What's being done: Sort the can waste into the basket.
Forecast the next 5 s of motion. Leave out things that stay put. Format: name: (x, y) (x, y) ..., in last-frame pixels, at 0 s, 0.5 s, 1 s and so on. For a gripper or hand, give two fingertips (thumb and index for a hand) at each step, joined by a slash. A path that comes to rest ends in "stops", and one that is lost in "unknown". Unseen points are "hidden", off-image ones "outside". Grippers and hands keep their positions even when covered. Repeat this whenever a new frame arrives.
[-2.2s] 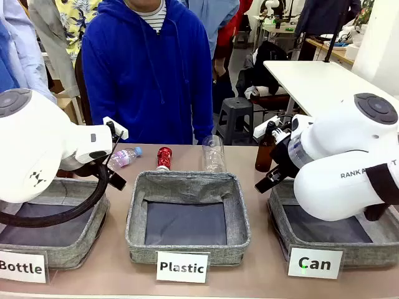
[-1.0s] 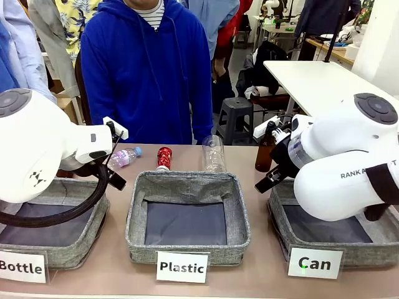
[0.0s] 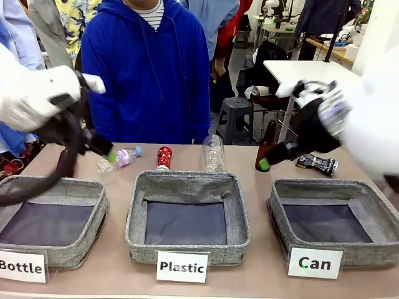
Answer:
small plastic bottle with pink label and blue cap: (118, 159) (118, 159) (118, 159) (118, 159) (118, 159) (118, 159) (131, 126) (147, 154) (164, 200) (171, 224) (174, 231)
hand on the right: outside outside outside (145, 115)/(139, 115) (122, 144)/(111, 147) (113, 156)/(100, 159) (127, 121)/(116, 118) (143, 147)/(140, 149) (159, 191)/(165, 200) (162, 178)/(171, 180) (191, 124)/(194, 126)
robot's left gripper: (113, 162)/(87, 154) (14, 106)/(6, 117) outside outside outside stops
robot's right gripper: (287, 159)/(262, 166) (376, 123)/(365, 100) outside outside outside/(391, 116) (373, 153)/(342, 147) (373, 151)/(343, 145) (353, 140)/(327, 136) (340, 146)/(330, 155) (332, 130)/(334, 148) (331, 131)/(333, 149)

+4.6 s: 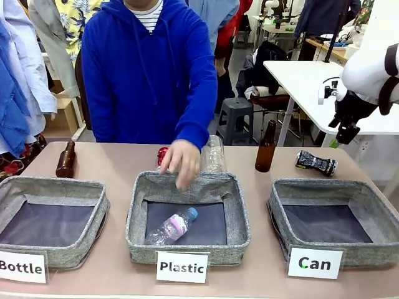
dented black can: (317, 163) (317, 163) (317, 163) (317, 163) (316, 164) (323, 158) (353, 143) (359, 159) (344, 192) (331, 208) (326, 210)
brown glass bottle: (266, 148) (266, 148) (266, 148) (266, 148) (266, 148) (266, 148) (266, 148) (266, 148) (254, 131) (190, 109) (145, 106)
hand on the left: outside outside outside outside outside outside outside outside (141, 123)/(143, 130) (147, 112)/(149, 123) (144, 111)/(148, 122)
hand on the right: (161, 173)/(171, 173) (198, 112)/(200, 114) outside outside outside outside (255, 119)/(263, 117) (274, 132)/(273, 134) (255, 120)/(255, 118) (185, 91)/(189, 93) (145, 84)/(148, 92)
robot's right gripper: (331, 128)/(331, 146) (331, 132)/(333, 150) (325, 150)/(324, 165) (313, 160)/(310, 173) (311, 170)/(310, 171) (312, 165)/(311, 171) (352, 144)/(352, 150) (356, 160)/(360, 169) (349, 166)/(362, 189) (349, 166)/(361, 187) (340, 152)/(346, 170)

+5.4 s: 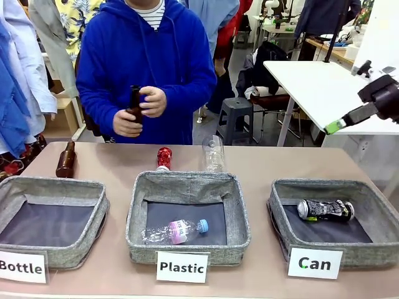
brown glass bottle: (133, 111) (55, 180) (62, 217) (64, 220) stops
hand on the left: (135, 118)/(142, 126) (75, 181)/(42, 194) (79, 211)/(50, 226) (104, 151)/(94, 162) (124, 125)/(123, 133) (133, 140)/(129, 145) outside outside (128, 119)/(130, 127) (95, 85)/(94, 91) (79, 144)/(60, 152)
hand on the right: (140, 92)/(145, 98) (179, 131)/(178, 139) outside outside outside outside outside outside outside outside outside
robot's left gripper: outside outside outside outside outside outside outside outside (109, 118)/(91, 138) outside outside
robot's right gripper: (325, 134)/(327, 133) (324, 120)/(332, 101) (325, 126)/(331, 108) stops

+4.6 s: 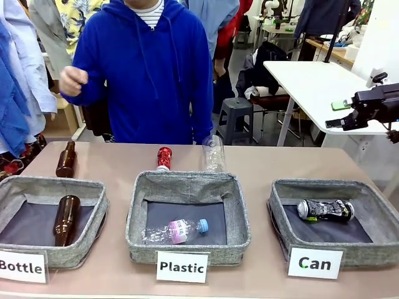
brown glass bottle: (66, 161) (66, 161) (68, 161) (42, 167) (21, 182) (23, 224) (27, 223) stops
hand on the left: (87, 76)/(85, 82) (77, 161)/(54, 169) (80, 164)/(56, 169) (57, 169)/(25, 178) (38, 184)/(1, 196) (39, 227)/(1, 237) (64, 155)/(48, 164) (119, 127)/(116, 134) outside outside outside
robot's left gripper: outside outside outside outside outside outside outside outside (32, 69)/(20, 95) (140, 130)/(117, 137) (157, 133)/(130, 142)

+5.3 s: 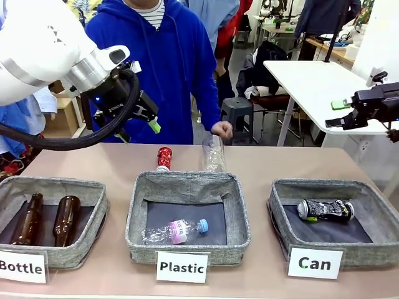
small plastic bottle with pink label and blue cap: (175, 232) (175, 232) (175, 232) (175, 232) (175, 232) (174, 234) (173, 240) stops
large clear plastic bottle: (214, 158) (215, 158) (215, 158) (217, 148) (215, 122) (184, 194) (182, 215) stops
hand on the right: (223, 135)/(228, 137) (211, 149)/(225, 151) (202, 160)/(223, 161) (206, 146)/(227, 151) (214, 106)/(227, 124) (181, 182)/(171, 189) (184, 172)/(176, 180) (208, 119)/(209, 124) (213, 131)/(216, 133) outside outside
robot's left gripper: (157, 133)/(130, 141) (162, 129)/(135, 146) (90, 90)/(65, 116) outside outside (71, 102)/(51, 132) outside outside (73, 120)/(46, 144) (147, 132)/(117, 145) (183, 138)/(154, 147)

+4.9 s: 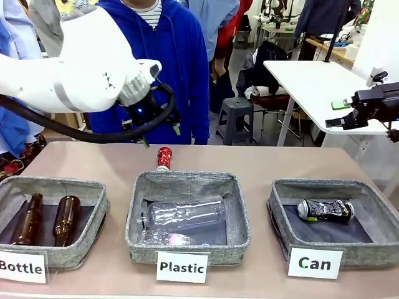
dented red can: (164, 159) (164, 159) (164, 159) (161, 160) (148, 161) (139, 162) (143, 161) (148, 160) (148, 160) (145, 160) (143, 161)
robot's left gripper: (177, 134)/(149, 145) (189, 140)/(160, 147) (193, 149)/(166, 153) (192, 162)/(166, 162) (192, 168)/(167, 167) (192, 169)/(167, 168) (196, 163)/(169, 163) (171, 143)/(144, 144) (149, 137)/(122, 138) (151, 140)/(125, 142) (156, 155)/(131, 157)

